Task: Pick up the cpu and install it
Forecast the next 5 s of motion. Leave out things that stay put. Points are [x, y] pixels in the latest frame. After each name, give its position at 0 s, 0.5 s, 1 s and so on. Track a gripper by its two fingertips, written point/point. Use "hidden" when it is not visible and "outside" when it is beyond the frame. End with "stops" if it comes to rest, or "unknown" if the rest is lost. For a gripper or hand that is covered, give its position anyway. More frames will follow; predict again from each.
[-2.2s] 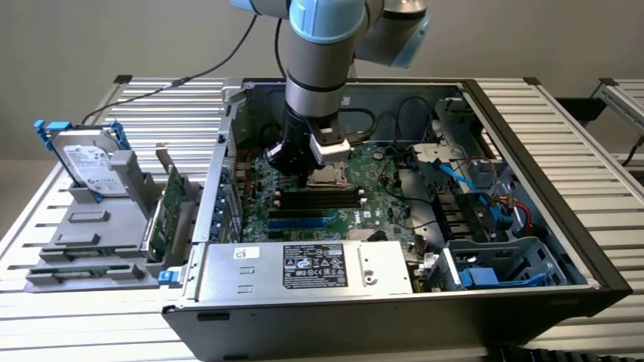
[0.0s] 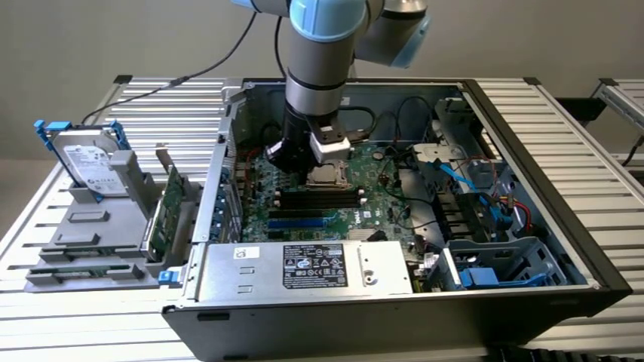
gripper: [301, 181]/[301, 181] [301, 177]/[301, 177] [301, 174]/[301, 174] [302, 169]/[303, 169] [305, 163]/[305, 162] [306, 164]/[307, 164] [307, 167]/[307, 167] [306, 171]/[307, 171] [306, 174]/[306, 174] stops

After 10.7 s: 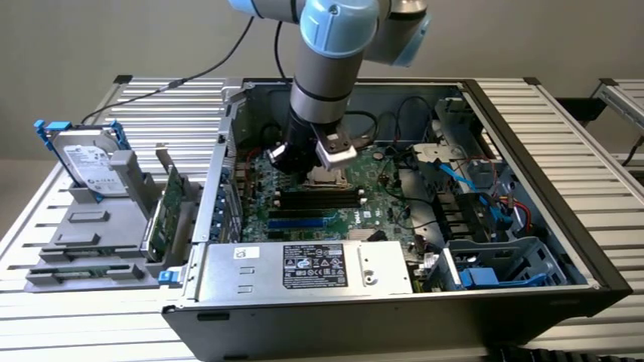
gripper: [299, 180]/[300, 180] [300, 178]/[300, 178] [300, 175]/[300, 175] [299, 168]/[300, 168] [300, 162]/[300, 162] [306, 163]/[306, 163] [307, 170]/[307, 170] [307, 171]/[308, 171] [310, 173]/[310, 173] stops

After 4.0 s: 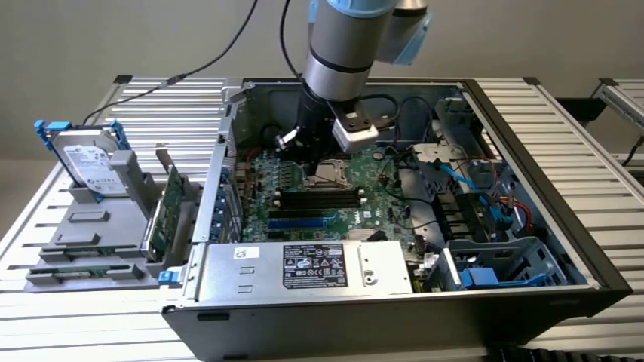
gripper: [310, 173]/[310, 173] [311, 173]/[311, 173] [311, 176]/[311, 176] [310, 177]/[310, 177] [308, 178]/[308, 178] [307, 180]/[307, 180] [305, 181]/[305, 181] [302, 183]/[302, 183] stops

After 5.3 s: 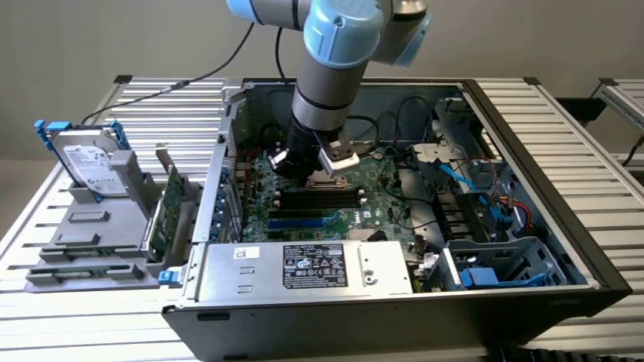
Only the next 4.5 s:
gripper: [300, 184]/[300, 183] [300, 185]/[300, 185] [299, 186]/[300, 186] [299, 184]/[299, 184] [299, 184]/[299, 184] [298, 176]/[299, 176] [298, 168]/[299, 168] [299, 160]/[299, 160] [301, 152]/[301, 152] [300, 148]/[301, 148]

